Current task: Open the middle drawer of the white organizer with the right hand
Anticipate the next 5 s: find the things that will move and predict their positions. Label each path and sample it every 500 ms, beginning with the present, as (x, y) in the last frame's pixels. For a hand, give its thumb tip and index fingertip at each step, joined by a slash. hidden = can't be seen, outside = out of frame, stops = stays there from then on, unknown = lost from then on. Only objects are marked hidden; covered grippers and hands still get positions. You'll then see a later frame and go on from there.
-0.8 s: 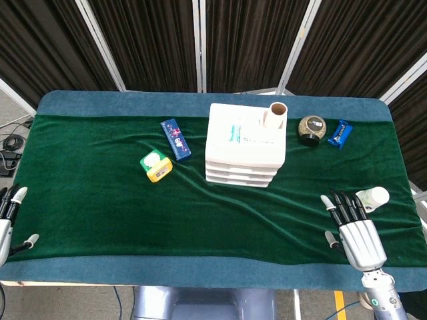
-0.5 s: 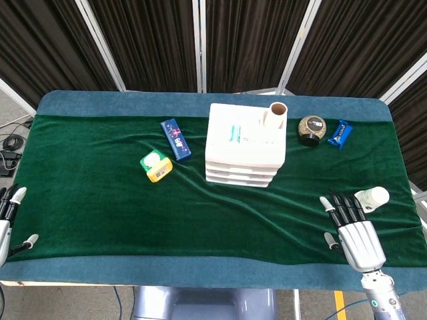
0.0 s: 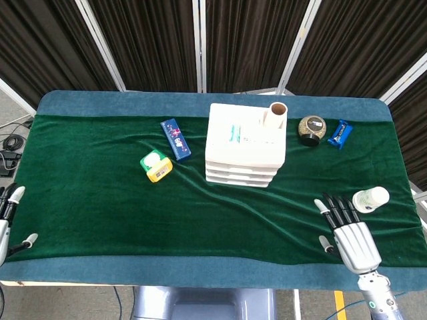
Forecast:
left robot hand: (36, 235)/(23, 187) (34, 233)/(20, 186) (32, 232)/(16, 185) (30, 232)/(13, 184) (29, 231)/(10, 184) (28, 231)/(8, 183) (28, 231)/(8, 183) (29, 231)/(10, 183) (29, 231)/(10, 183) stops
right robot hand: (320, 237)/(316, 201) (286, 232)/(279, 201) (256, 221)/(251, 195) (239, 212)/(237, 187) (232, 207)/(233, 182) (231, 201)/(233, 177) (230, 197)/(231, 175) (227, 195)/(227, 176) (227, 199)/(223, 182) (229, 204)/(223, 187) (236, 207)/(228, 188)

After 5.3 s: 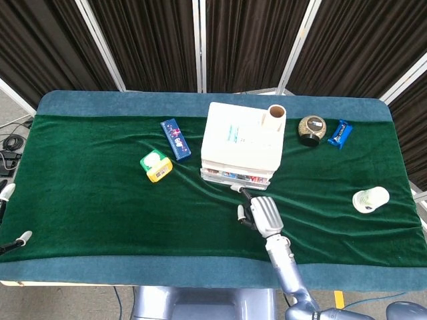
white drawer organizer: (242, 145) (242, 145) (242, 145) (242, 145) (242, 145) (243, 147) (244, 150) stops
clear drawer with colorful packets: (238, 162) (238, 162) (238, 162) (238, 162) (237, 168) (238, 176) (239, 180) (240, 183) (240, 186) (240, 189) (241, 192)
right robot hand: (240, 206)/(232, 187) (245, 200)/(238, 177) (243, 198)/(237, 176) (240, 195)/(238, 177) (239, 196)/(237, 183) (242, 201)/(240, 189) (246, 205)/(243, 192) (248, 207)/(245, 195) (250, 208)/(247, 197) (251, 209)/(249, 197) (253, 209)/(249, 194)

